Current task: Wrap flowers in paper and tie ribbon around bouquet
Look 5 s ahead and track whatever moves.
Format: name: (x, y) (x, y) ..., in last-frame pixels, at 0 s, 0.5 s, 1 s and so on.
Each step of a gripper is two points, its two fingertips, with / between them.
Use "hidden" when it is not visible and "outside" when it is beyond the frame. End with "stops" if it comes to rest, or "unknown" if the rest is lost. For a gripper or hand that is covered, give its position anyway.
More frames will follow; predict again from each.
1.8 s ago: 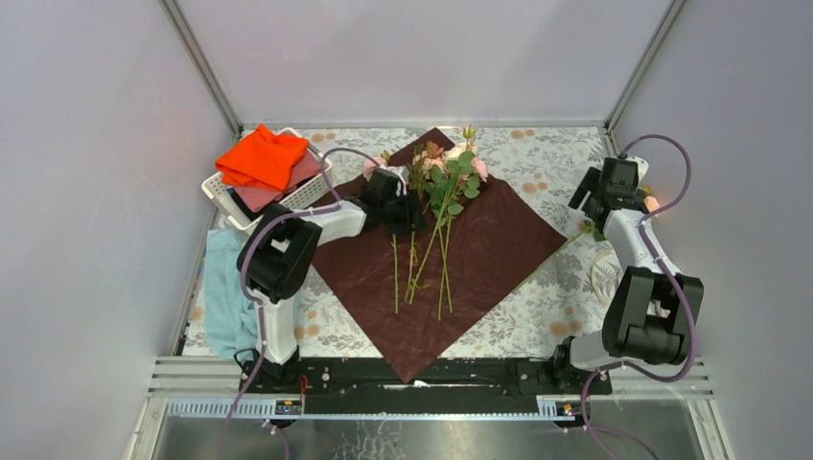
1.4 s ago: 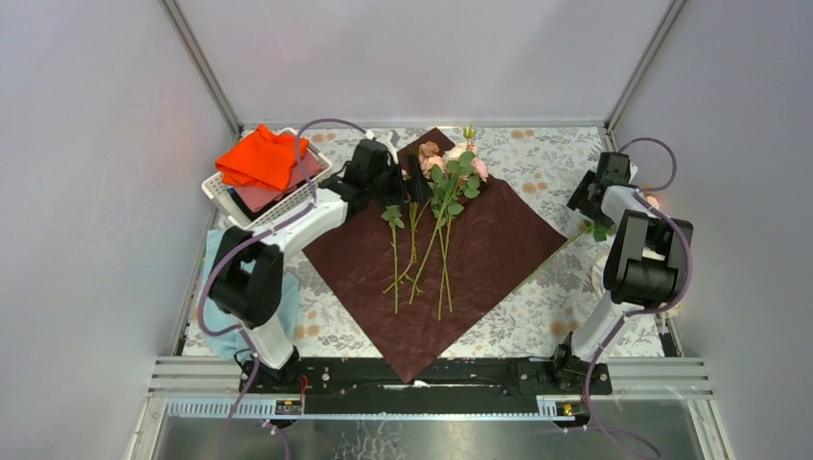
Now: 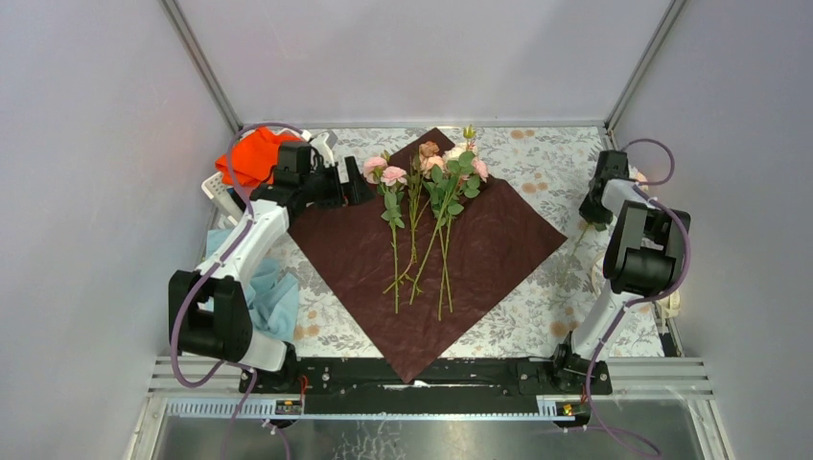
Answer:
peach rose stem: (605, 213) (539, 128) (425, 196) (414, 202) stops
robot's left gripper: (346, 198)/(373, 194) (351, 220)/(370, 217) (362, 235)/(371, 234) (377, 250)/(381, 250) (404, 241)/(406, 241) (405, 242)/(407, 242) (378, 217)/(391, 221) (350, 229)/(372, 242) (349, 237)/(370, 250) stops
robot's right gripper: (591, 221)/(591, 221) (534, 126)/(534, 126) (415, 197)/(432, 198) (452, 221)/(458, 220) (450, 256)/(450, 256) (443, 267)/(443, 267) (440, 253)/(453, 241) (456, 370)/(439, 345) (441, 364)/(428, 346) (441, 361)/(427, 345) (435, 354)/(417, 335)

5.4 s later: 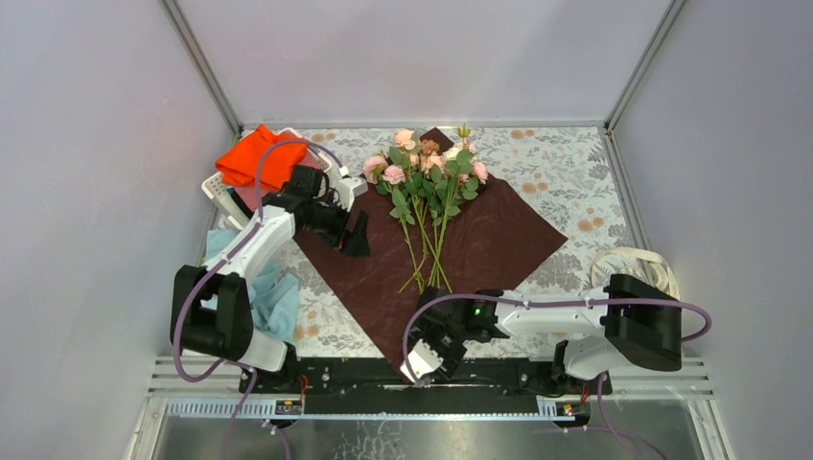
brown and red wrapping paper: (424, 250) (424, 247) (424, 243) (424, 239) (424, 239) (424, 239) (424, 239) (424, 237) (424, 233) stops
robot's left gripper: (350, 238)/(370, 252) (350, 238)/(370, 253) (351, 240)/(370, 255) (370, 261)/(373, 292) (392, 287)/(390, 321) (400, 306)/(400, 306) (400, 324)/(400, 324) (399, 312)/(399, 312) (394, 287)/(394, 287) stops
robot's right gripper: (438, 358)/(417, 337) (435, 358)/(415, 337) (421, 339)/(419, 337) (423, 317)/(423, 317) (424, 314)/(424, 314) (428, 307)/(432, 293) (439, 306)/(441, 305) (451, 305)/(459, 303) (439, 320)/(450, 301) (436, 321)/(443, 296) (439, 307)/(439, 307)

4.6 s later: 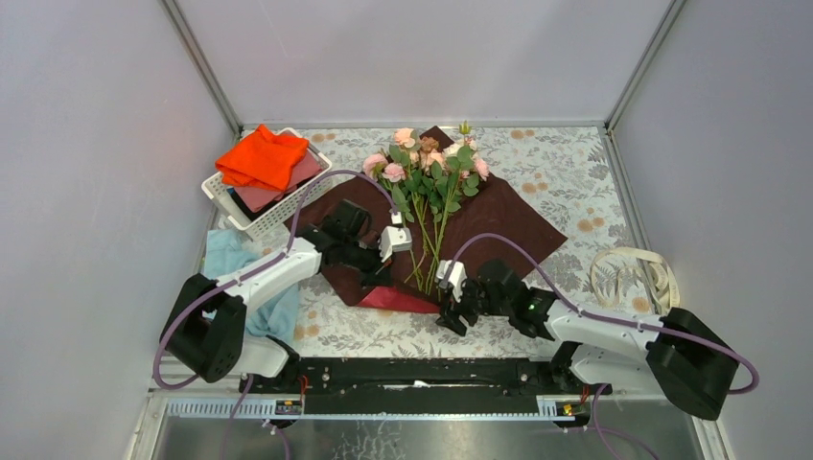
leafy pale pink rose stems with bud: (450, 203) (450, 201) (451, 196) (451, 195) (451, 194) (452, 192) (452, 190) stops
robot's left gripper: (394, 284)/(394, 284) (390, 276)/(393, 287) (389, 271)/(394, 292) (396, 275)/(396, 275) (392, 271)/(392, 271) (390, 269)/(390, 269) (370, 234)/(387, 253) (380, 269)/(384, 277) (366, 275)/(370, 286) (405, 264)/(408, 270) (401, 270)/(405, 276)
robot's right gripper: (436, 322)/(444, 298) (439, 304)/(439, 304) (443, 288)/(443, 288) (443, 252)/(457, 247) (433, 255)/(451, 250) (441, 280)/(444, 280) (447, 276)/(447, 276) (450, 270)/(450, 270) (455, 271)/(455, 271) (454, 271)/(456, 270) (487, 252)/(490, 252)

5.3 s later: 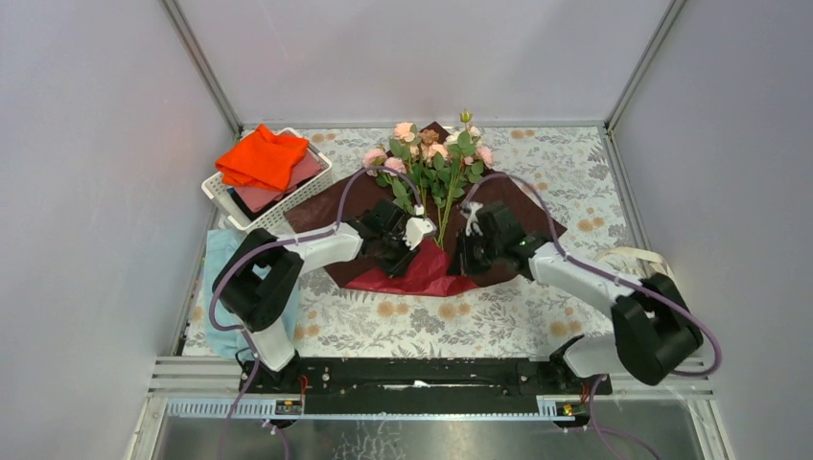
robot's left gripper: (400, 269)/(404, 275) (400, 269)/(404, 275) (400, 269)/(404, 275) (422, 267)/(427, 281) (433, 274)/(440, 284) (434, 274)/(441, 283) (432, 266)/(440, 275) (430, 250)/(440, 260) stops
robot's right gripper: (448, 273)/(448, 273) (492, 289)/(492, 289) (450, 275)/(450, 275) (461, 293)/(461, 293) (470, 291)/(477, 292) (473, 284)/(492, 298) (484, 284)/(484, 284) (486, 270)/(486, 270) (457, 263)/(491, 267) (460, 279)/(488, 297) (476, 274)/(486, 281)

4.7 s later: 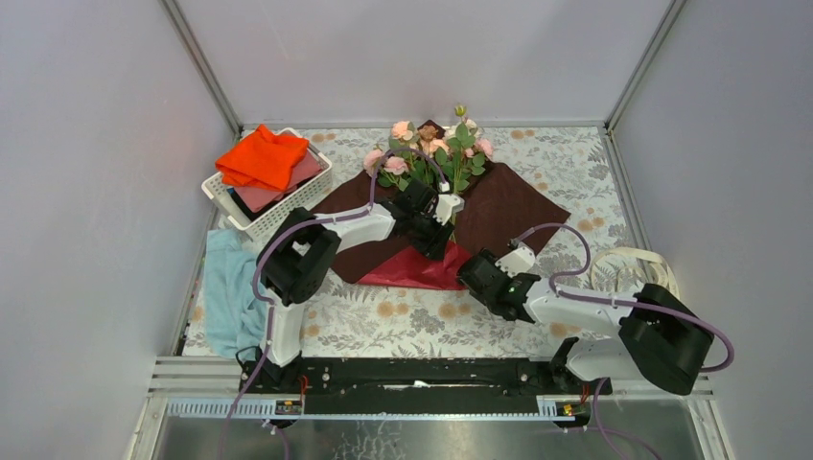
brown and red wrapping paper: (426, 216) (426, 216) (424, 211) (415, 210) (413, 212) (401, 211) (398, 210) (402, 212) (399, 206) stops
robot's left gripper: (431, 248)/(441, 257) (431, 248)/(441, 256) (431, 245)/(441, 254) (425, 247)/(436, 258) (444, 254)/(451, 262) (442, 248)/(452, 255) (385, 208)/(402, 220) (376, 259)/(379, 261) (387, 254)/(387, 254) (367, 228)/(383, 231) (374, 220)/(391, 219)
robot's right gripper: (465, 274)/(486, 291) (483, 277)/(483, 277) (478, 263)/(478, 263) (469, 260)/(469, 260) (468, 260)/(468, 260) (449, 264)/(449, 264) (440, 274)/(440, 274) (433, 267)/(433, 267) (412, 267)/(412, 267) (405, 278)/(405, 278) (405, 278)/(405, 278)

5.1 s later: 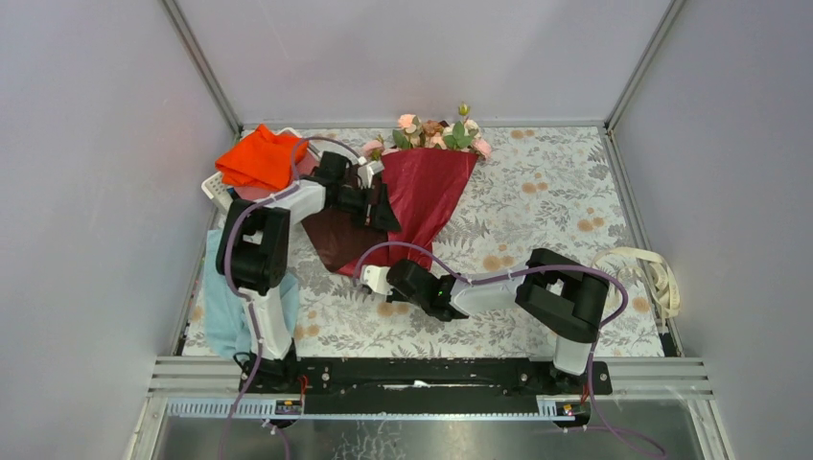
brown and red wrapping paper: (395, 208) (392, 213) (388, 217) (385, 221) (387, 224) stops
robot's left gripper: (383, 228)/(400, 226) (390, 223)/(390, 223) (380, 237)/(380, 237) (379, 240)/(379, 240) (383, 242)/(383, 242) (405, 247)/(405, 247) (405, 247)/(405, 247) (403, 246)/(403, 246) (403, 246)/(403, 246) (402, 246)/(402, 246) (393, 243)/(400, 241)
robot's right gripper: (405, 278)/(405, 278) (407, 291)/(410, 270) (414, 262)/(431, 234) (441, 212)/(463, 217) (449, 205)/(449, 205) (471, 194)/(478, 196) (436, 267)/(436, 267) (468, 292)/(468, 292) (423, 297)/(423, 297) (418, 275)/(418, 275) (409, 257)/(409, 257)

